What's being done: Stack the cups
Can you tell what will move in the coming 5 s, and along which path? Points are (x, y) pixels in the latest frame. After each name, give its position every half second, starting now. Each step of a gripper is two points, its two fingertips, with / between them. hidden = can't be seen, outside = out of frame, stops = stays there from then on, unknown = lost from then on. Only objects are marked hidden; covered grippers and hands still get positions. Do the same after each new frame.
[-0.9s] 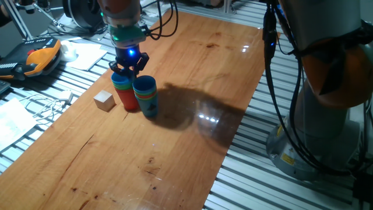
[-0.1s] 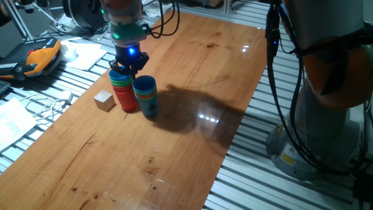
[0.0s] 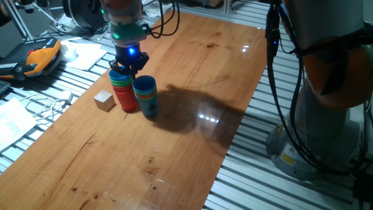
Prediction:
red, green and blue cup stack: (123, 90) (123, 90) (123, 90) (124, 90) (124, 90) (124, 90) (122, 90) (120, 80) (122, 65) (125, 56) (129, 55)
gripper: (131, 78)/(132, 77) (129, 81)/(131, 80) (127, 82)/(132, 81) (125, 83)/(135, 80) (125, 84)/(138, 81) (127, 87)/(137, 84) (130, 86)/(132, 85) (129, 77)/(131, 77) (129, 65)/(131, 64) (133, 52)/(135, 51) (138, 48)/(140, 48)

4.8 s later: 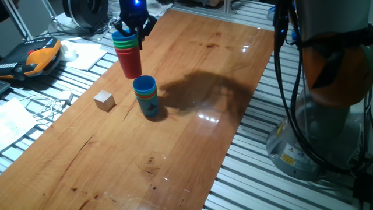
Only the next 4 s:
red, green and blue cup stack: (128, 54) (132, 57) (136, 60) (138, 69) (139, 77) (142, 82) stops
gripper: (137, 49)/(139, 49) (142, 49)/(144, 49) (145, 53)/(147, 53) (146, 61)/(148, 60) (146, 71)/(148, 70) (144, 72)/(149, 70) (138, 64)/(151, 58) (140, 49)/(149, 45) (144, 40)/(145, 40)

